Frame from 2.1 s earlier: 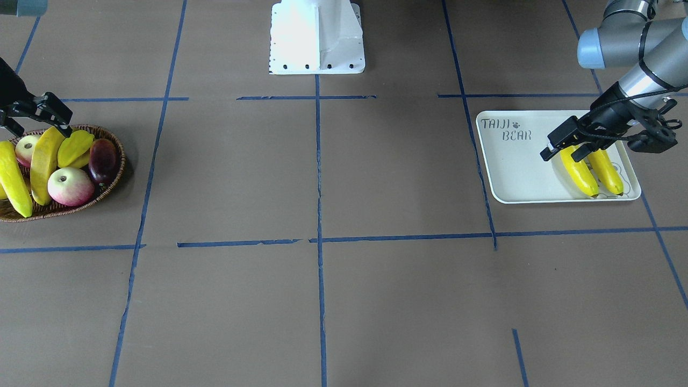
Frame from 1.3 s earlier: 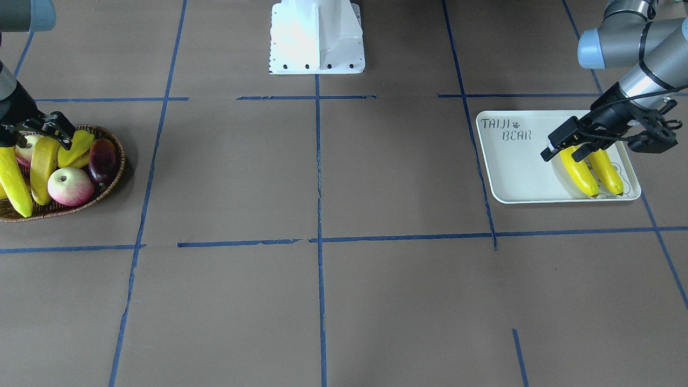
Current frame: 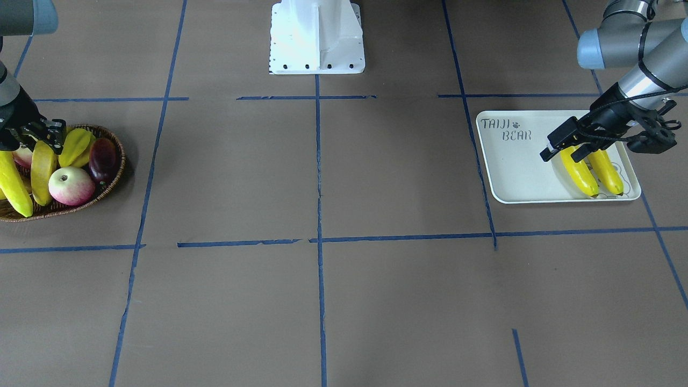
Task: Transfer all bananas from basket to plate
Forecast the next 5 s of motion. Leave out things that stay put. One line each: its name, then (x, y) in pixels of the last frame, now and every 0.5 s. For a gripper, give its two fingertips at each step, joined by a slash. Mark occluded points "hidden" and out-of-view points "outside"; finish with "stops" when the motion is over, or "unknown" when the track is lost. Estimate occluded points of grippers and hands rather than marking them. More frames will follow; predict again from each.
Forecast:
yellow banana: (43, 168) (43, 162) (43, 157) (52, 160) (68, 165) (161, 166) (253, 168) (303, 157) (330, 146) (337, 142) (342, 138)
robot's left gripper: (571, 160)/(543, 159) (571, 160)/(543, 159) (571, 160)/(543, 159) (569, 161)/(540, 159) (553, 164)/(525, 162) (528, 167)/(503, 168) (488, 163)/(464, 167) (447, 157)/(424, 164) (411, 163)/(389, 175) (378, 161)/(354, 174) (365, 154)/(339, 165)
robot's right gripper: (60, 151)/(40, 150) (61, 147)/(41, 147) (57, 139)/(37, 139) (67, 139)/(47, 141) (121, 151)/(102, 154) (215, 150)/(197, 154) (271, 150)/(256, 155) (312, 133)/(299, 140) (337, 124)/(324, 131) (346, 118)/(333, 126) (349, 116)/(335, 125)

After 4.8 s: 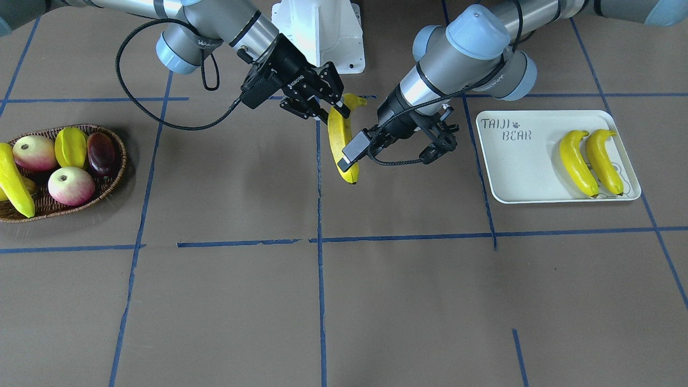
yellow banana: (342, 139) (342, 138) (342, 138) (342, 137) (343, 136) (343, 136) (368, 145) (405, 157) (476, 169) (530, 165) (558, 162)
robot's left gripper: (368, 156)/(343, 168) (362, 153)/(337, 163) (355, 156)/(338, 163) (353, 155)/(336, 162) (351, 156)/(337, 162) (349, 158)/(338, 162) (356, 160)/(346, 164) (414, 183)/(406, 188) (496, 193)/(488, 198) (553, 184)/(544, 189) (569, 182)/(560, 187)
robot's right gripper: (349, 117)/(335, 125) (349, 116)/(336, 124) (349, 116)/(336, 124) (350, 115)/(337, 123) (351, 114)/(337, 122) (351, 114)/(337, 122) (353, 109)/(322, 127) (319, 138)/(282, 147) (266, 154)/(224, 160) (222, 148)/(176, 154) (218, 147)/(171, 154)

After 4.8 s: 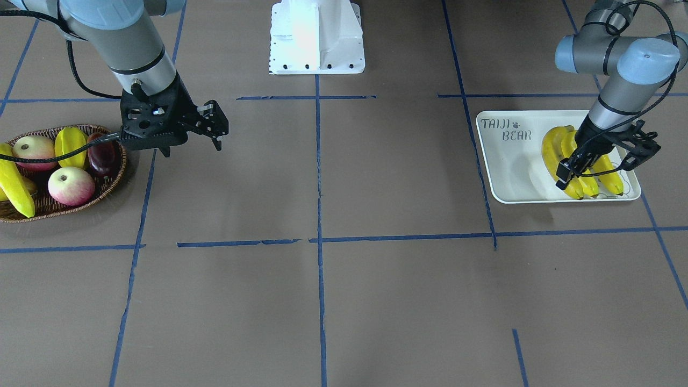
robot's left gripper: (568, 182)/(559, 187) (567, 182)/(558, 187) (559, 183)/(550, 188) (557, 182)/(547, 187) (570, 170)/(543, 177) (582, 159)/(551, 163) (570, 151)/(536, 156) stops
robot's right gripper: (218, 148)/(171, 154) (218, 147)/(171, 153) (217, 147)/(170, 154) (216, 148)/(170, 154) (202, 150)/(154, 156) (116, 153)/(64, 164) (51, 139)/(1, 155) (34, 148)/outside (30, 149)/outside (24, 151)/outside (21, 153)/outside

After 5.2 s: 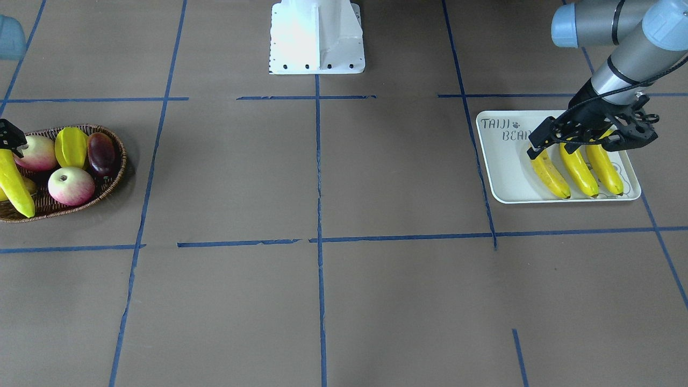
greenish-yellow banana: (13, 178) (13, 178) (13, 178) (13, 178) (13, 178) (9, 179) (5, 180) (1, 181) (55, 170) (112, 158) (170, 161)
robot's left gripper: (565, 152)/(531, 156) (565, 152)/(531, 156) (565, 152)/(531, 157) (563, 153)/(529, 157) (562, 153)/(528, 157) (562, 153)/(528, 157) (561, 153)/(527, 157) (561, 152)/(527, 156) (560, 151)/(525, 155) (557, 152)/(522, 155) (540, 152)/(508, 151)
robot's right gripper: (21, 155)/outside (26, 157)/outside (32, 166)/outside (30, 173)/outside (35, 184)/outside (36, 192)/(4, 203) (31, 197)/(13, 203) (10, 191)/outside (42, 173)/(23, 178) (127, 176)/(110, 179) (215, 189)/(202, 192)

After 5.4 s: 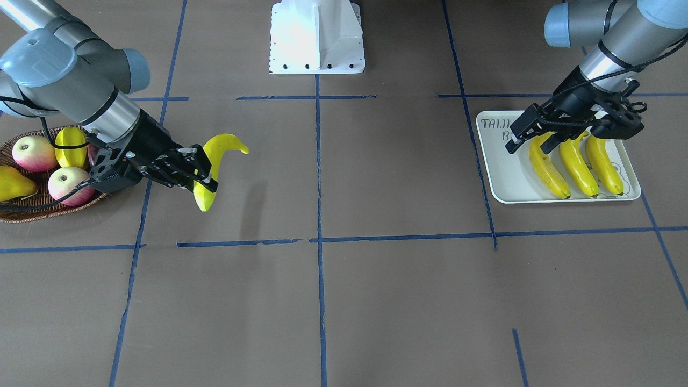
greenish-yellow banana: (212, 168) (267, 158) (323, 148) (343, 142) (347, 138) (348, 137) (348, 137) (351, 138) (374, 142) (428, 151) (483, 160)
robot's left gripper: (511, 149)/(480, 140) (445, 133)/(414, 111) (396, 125)/(365, 95) (390, 135)/(361, 101) (369, 127)/(343, 93) (360, 125)/(339, 98) (356, 124)/(341, 105) (353, 121)/(341, 106) (358, 121)/(346, 109) (412, 147)/(399, 140) (477, 158)/(463, 155)
robot's right gripper: (252, 187)/(241, 191) (311, 176)/(299, 180) (339, 169)/(327, 173) (349, 163)/(337, 167) (352, 160)/(340, 164) (353, 159)/(341, 163) (354, 158)/(342, 163) (354, 159)/(341, 164) (359, 155)/(328, 167) (337, 175)/(303, 181) (298, 178)/(258, 180)

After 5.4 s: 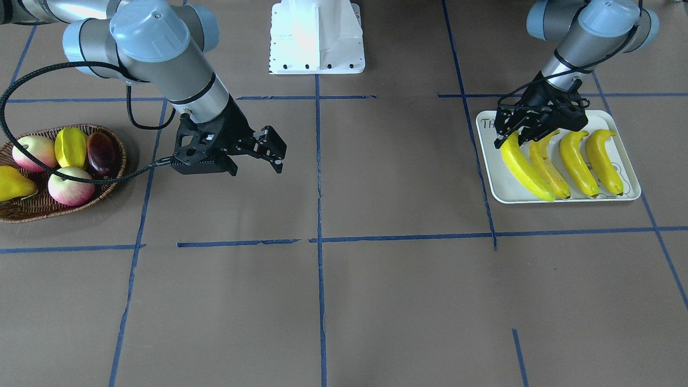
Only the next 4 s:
robot's left gripper: (510, 150)/(496, 147) (525, 143)/(511, 139) (511, 141)/(498, 136) (513, 146)/(500, 140) (514, 147)/(501, 140) (534, 148)/(505, 133) (576, 145)/(542, 133) (638, 136)/(598, 126) outside/(687, 112)
robot's right gripper: (280, 170)/(238, 173) (276, 170)/(234, 173) (275, 170)/(233, 173) (274, 171)/(233, 173) (274, 171)/(233, 174) (276, 169)/(234, 173) (267, 170)/(224, 173) (200, 156)/(152, 162) (76, 143)/(23, 157)

